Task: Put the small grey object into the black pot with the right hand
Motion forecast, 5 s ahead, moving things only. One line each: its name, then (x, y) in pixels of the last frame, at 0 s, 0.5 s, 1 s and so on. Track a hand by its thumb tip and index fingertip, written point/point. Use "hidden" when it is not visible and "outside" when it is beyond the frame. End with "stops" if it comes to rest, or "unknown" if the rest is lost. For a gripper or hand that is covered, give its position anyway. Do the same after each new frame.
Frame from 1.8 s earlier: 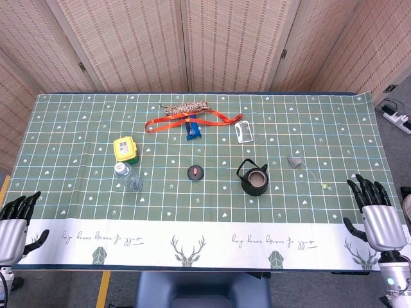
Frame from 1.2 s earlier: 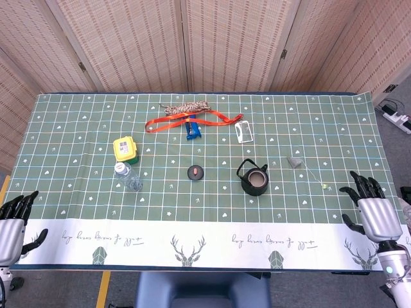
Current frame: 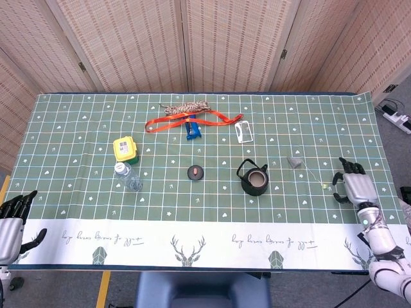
grey tea bag: (295, 162) (295, 162) (295, 162) (295, 162) (295, 162) (295, 162) (295, 162) (295, 162) (296, 164) (290, 161) (273, 156)
right hand: (335, 194)/(334, 184) (328, 192)/(327, 183) (325, 191)/(324, 182) (324, 190)/(324, 182) (324, 189)/(324, 183) (324, 189)/(324, 184) (324, 188)/(325, 185) (323, 180)/(324, 176) (320, 167)/(322, 162) (309, 148)/(310, 143) (289, 137)/(289, 133)

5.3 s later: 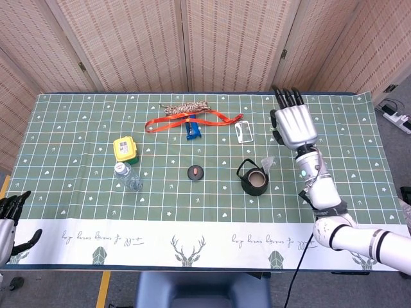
grey tea bag: (267, 164) (249, 150) (252, 153) (252, 162) (252, 167) (253, 172) (255, 175) stops
right hand: (274, 132)/(274, 127) (263, 134)/(263, 130) (261, 133)/(261, 130) (263, 140)/(263, 136) (264, 147)/(263, 143) (267, 155)/(265, 151) (269, 167)/(267, 162) (270, 180)/(268, 176) (285, 196)/(281, 189) (298, 201)/(287, 176) (294, 195)/(283, 167)

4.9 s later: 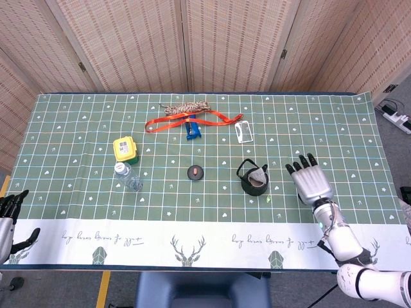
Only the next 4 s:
left hand: (39, 229)/(28, 191) (37, 229)/(26, 191) (37, 228)/(24, 190) (36, 228)/(24, 190) (36, 228)/(23, 189) (35, 228)/(22, 189) (33, 228)/(19, 189) (35, 228)/(22, 189) (37, 229)/(24, 190)
right hand: (299, 195)/(287, 166) (277, 197)/(267, 170) (271, 189)/(263, 171) (271, 194)/(263, 176) (272, 197)/(263, 176) (270, 198)/(261, 178) (265, 199)/(256, 179) (274, 195)/(263, 170) (281, 193)/(268, 162)

